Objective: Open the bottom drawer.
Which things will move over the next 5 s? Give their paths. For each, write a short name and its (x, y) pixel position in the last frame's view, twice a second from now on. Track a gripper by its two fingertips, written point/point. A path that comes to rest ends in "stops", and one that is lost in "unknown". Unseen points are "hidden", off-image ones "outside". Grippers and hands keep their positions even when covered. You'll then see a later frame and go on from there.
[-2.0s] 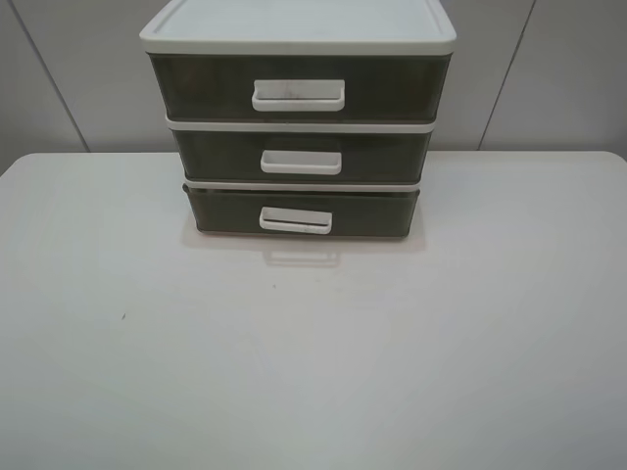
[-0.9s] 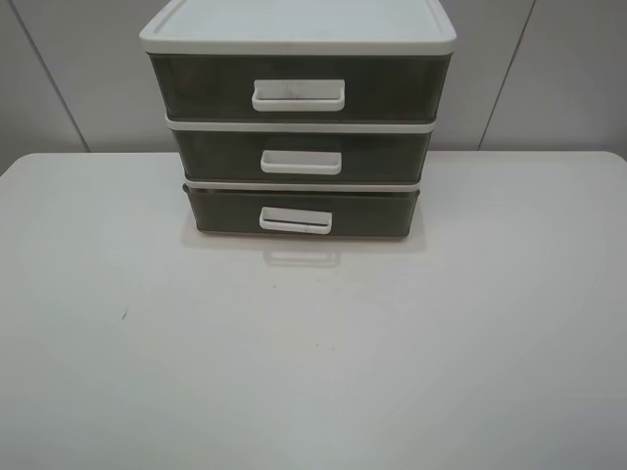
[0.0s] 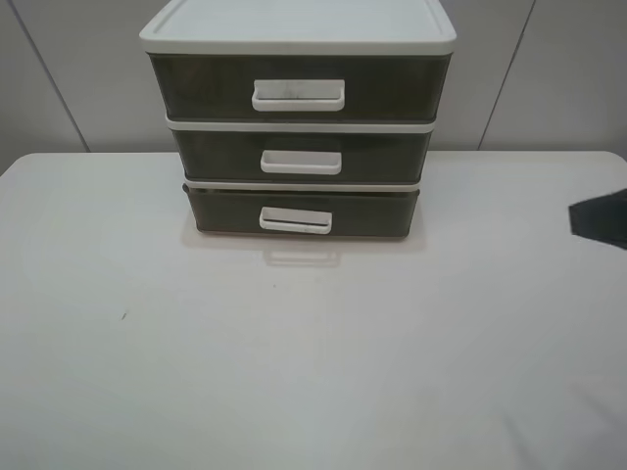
black robot gripper: (570, 219)/(625, 155) (325, 275)/(367, 199) (294, 329)/(314, 228) (282, 290)/(302, 202) (298, 286)/(309, 204) (298, 285)/(313, 207) (302, 281)/(316, 205) (304, 278)/(316, 205) (305, 262)/(314, 211) (308, 239)/(311, 219) (308, 237)/(310, 226)

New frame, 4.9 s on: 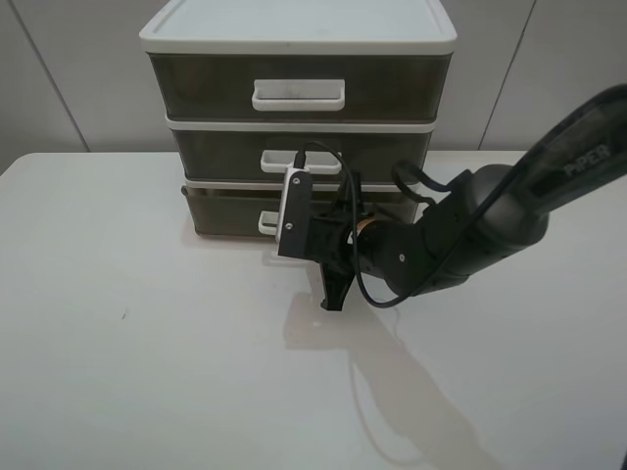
translucent brown drawer with white handle: (301, 208) (300, 215) (299, 223) (297, 229) (297, 231) (296, 234) stops
black robot gripper: (309, 235)/(311, 224) (307, 247)/(309, 236) (306, 260)/(308, 250) (304, 271)/(306, 260) (302, 286)/(306, 259) (299, 313)/(307, 247) (339, 299)/(348, 230) (429, 238)/(434, 209) (476, 207)/(478, 198) outside outside

